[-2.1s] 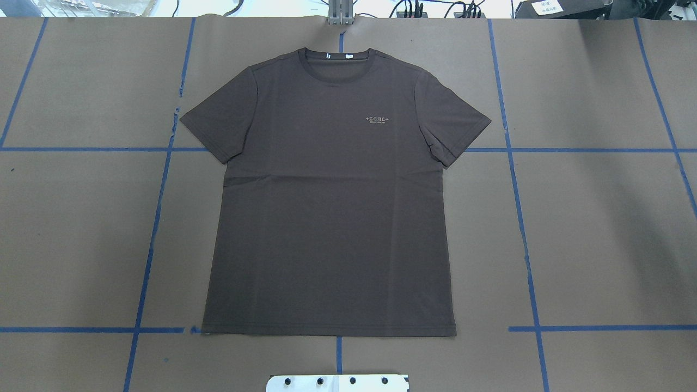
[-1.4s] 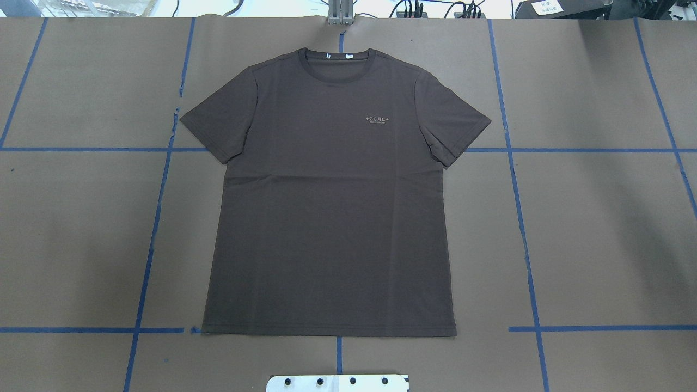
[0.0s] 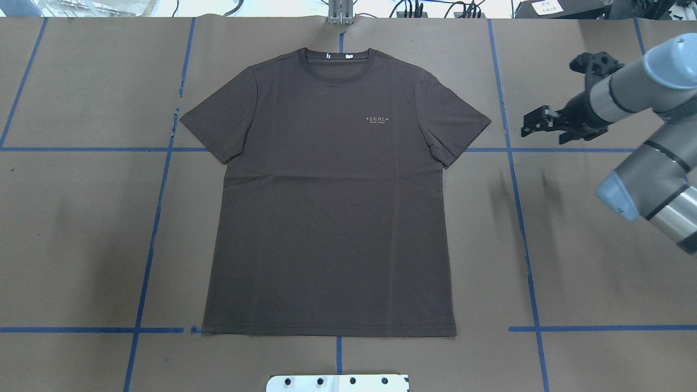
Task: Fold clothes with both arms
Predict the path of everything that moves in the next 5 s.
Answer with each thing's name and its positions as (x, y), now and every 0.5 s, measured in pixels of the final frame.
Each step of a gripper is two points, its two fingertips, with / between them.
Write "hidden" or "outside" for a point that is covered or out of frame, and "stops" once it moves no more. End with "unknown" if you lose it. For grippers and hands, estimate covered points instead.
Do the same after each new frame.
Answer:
robot's left gripper: outside outside outside outside outside outside outside outside outside (33, 105)/(63, 106) (152, 123)/(187, 119)
robot's right gripper: (523, 134)/(558, 141) (483, 118)/(515, 127) (474, 117)/(503, 124) (478, 120)/(496, 125) (476, 120)/(493, 124) (476, 119)/(481, 120) (440, 112)/(441, 112) (397, 106)/(397, 106) (363, 95)/(383, 103) (358, 88)/(393, 107) (420, 93)/(455, 111)

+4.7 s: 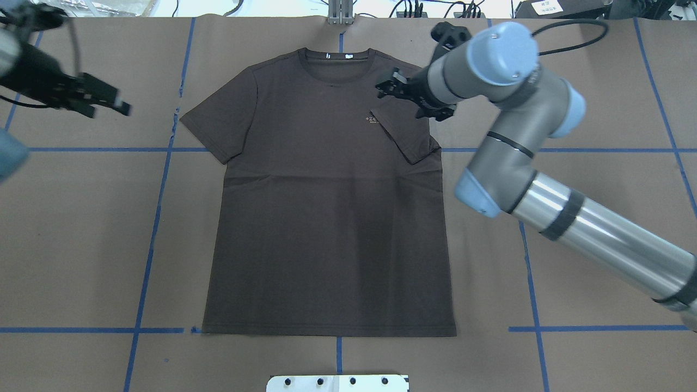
robot's left gripper: (99, 115)/(132, 113) (162, 122)/(196, 118) (172, 117)/(202, 114) (176, 123)/(201, 121) (181, 124)/(199, 123) (198, 118)/(203, 117) (209, 114)/(210, 113) (263, 120)/(264, 119) (280, 121)/(281, 120) (298, 151)/(321, 140) (285, 165)/(315, 150)
robot's right gripper: (383, 95)/(418, 114) (431, 92)/(466, 109) (438, 93)/(473, 110) (442, 93)/(477, 110) (440, 97)/(475, 113) (438, 103)/(473, 118) (438, 106)/(473, 121) (445, 111)/(479, 125) (446, 111)/(480, 126) (428, 148)/(463, 170) (419, 267)/(456, 291)

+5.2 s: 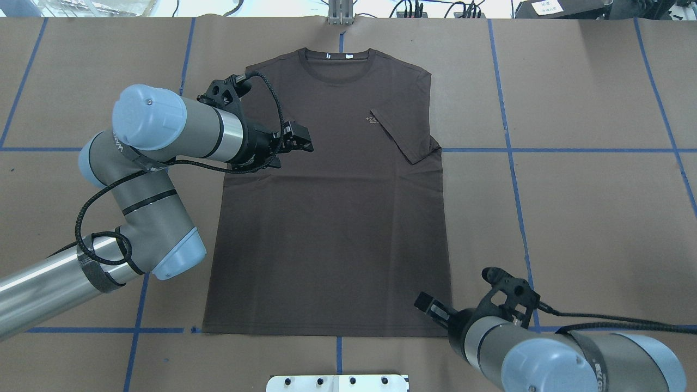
robot's left gripper: (281, 162)/(311, 147) (279, 160)/(309, 145) (278, 158)/(308, 142) (277, 155)/(306, 139) (275, 153)/(304, 137) (261, 157)/(290, 141) (225, 230)/(258, 216) (195, 293)/(227, 279) (199, 328)/(229, 315) (200, 334)/(226, 323) (211, 330)/(217, 328)
robot's right gripper: (424, 302)/(461, 327) (437, 318)/(469, 343) (436, 322)/(461, 344) (442, 324)/(459, 338) (446, 322)/(458, 333) (451, 325)/(452, 326) (450, 314)/(451, 315) stops

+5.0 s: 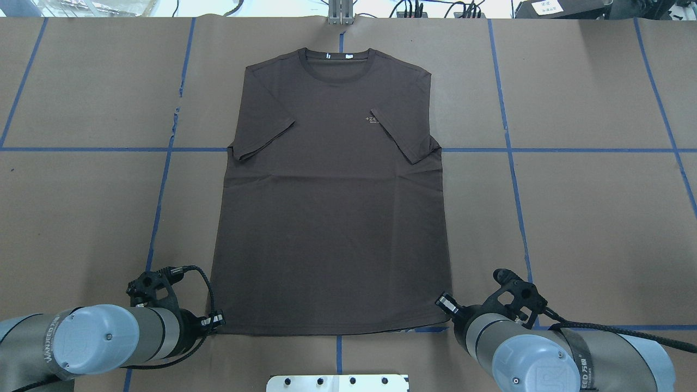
dark brown T-shirt: (333, 199) (337, 204) (340, 193) (342, 179) (344, 165) (343, 150) (341, 143) stops
robot's left gripper: (210, 331)/(217, 328) (224, 337)/(224, 336) (233, 356)/(234, 355) (255, 272)/(256, 271) (246, 158)/(247, 158) (241, 105)/(242, 104) (242, 92)/(243, 91) (240, 94)/(247, 92) (241, 93)/(263, 85) (248, 98)/(270, 88) (245, 101)/(267, 91)
robot's right gripper: (453, 311)/(454, 311) (460, 323)/(461, 324) (481, 350)/(482, 351) (457, 267)/(458, 268) (451, 164)/(452, 165) (443, 109)/(443, 109) (442, 95)/(442, 96) (438, 89)/(439, 90) (413, 79)/(434, 97) (412, 133)/(438, 161) (433, 175)/(459, 204)

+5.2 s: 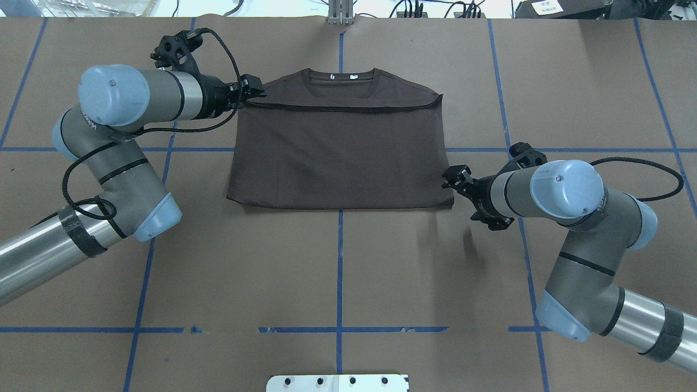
dark brown T-shirt: (341, 143) (341, 143) (341, 143) (341, 143) (346, 151) (374, 190) (403, 228) (407, 254) stops
robot's left gripper: (242, 103)/(264, 92) (239, 103)/(261, 92) (235, 106)/(257, 95) (233, 107)/(255, 96) (236, 107)/(258, 96) (241, 123)/(262, 111) (248, 151)/(270, 137) (235, 210)/(256, 193) (247, 257)/(268, 242) (257, 269)/(279, 255) (262, 267)/(282, 255)
robot's right gripper: (445, 186)/(472, 215) (433, 194)/(459, 221) (433, 191)/(453, 212) (444, 196)/(447, 199) (449, 201)/(450, 202) (469, 244)/(470, 245) (495, 314)/(496, 315) (484, 329)/(503, 344) (475, 232)/(512, 269) (470, 198)/(505, 232) (470, 194)/(504, 228)

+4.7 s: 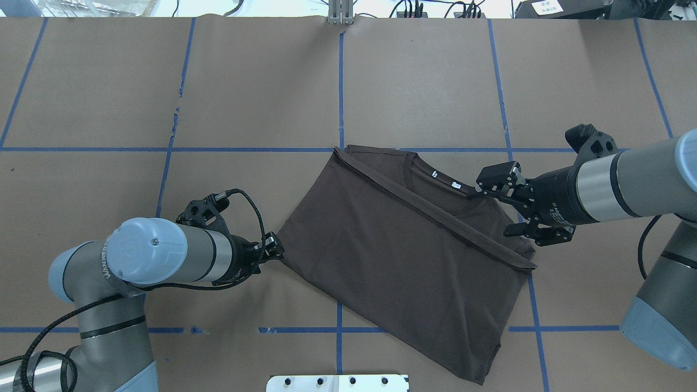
dark brown T-shirt: (407, 254) (407, 254) (408, 254) (408, 254) (397, 248) (372, 215) (358, 189) (355, 183) stops
robot's left gripper: (260, 268)/(281, 255) (264, 267)/(282, 256) (269, 259)/(282, 251) (272, 252)/(283, 246) (268, 223)/(269, 222) (272, 134)/(273, 133) (286, 84)/(286, 84) (288, 77)/(299, 71) (260, 82)/(285, 68) (242, 83)/(265, 69) (241, 84)/(264, 70)
robot's right gripper: (470, 196)/(504, 230) (470, 194)/(504, 228) (471, 192)/(505, 226) (472, 191)/(505, 225) (472, 190)/(506, 224) (464, 177)/(497, 211) (442, 168)/(474, 201) (399, 191)/(437, 214) (389, 237)/(432, 243) (386, 251)/(428, 248) (381, 252)/(423, 249)

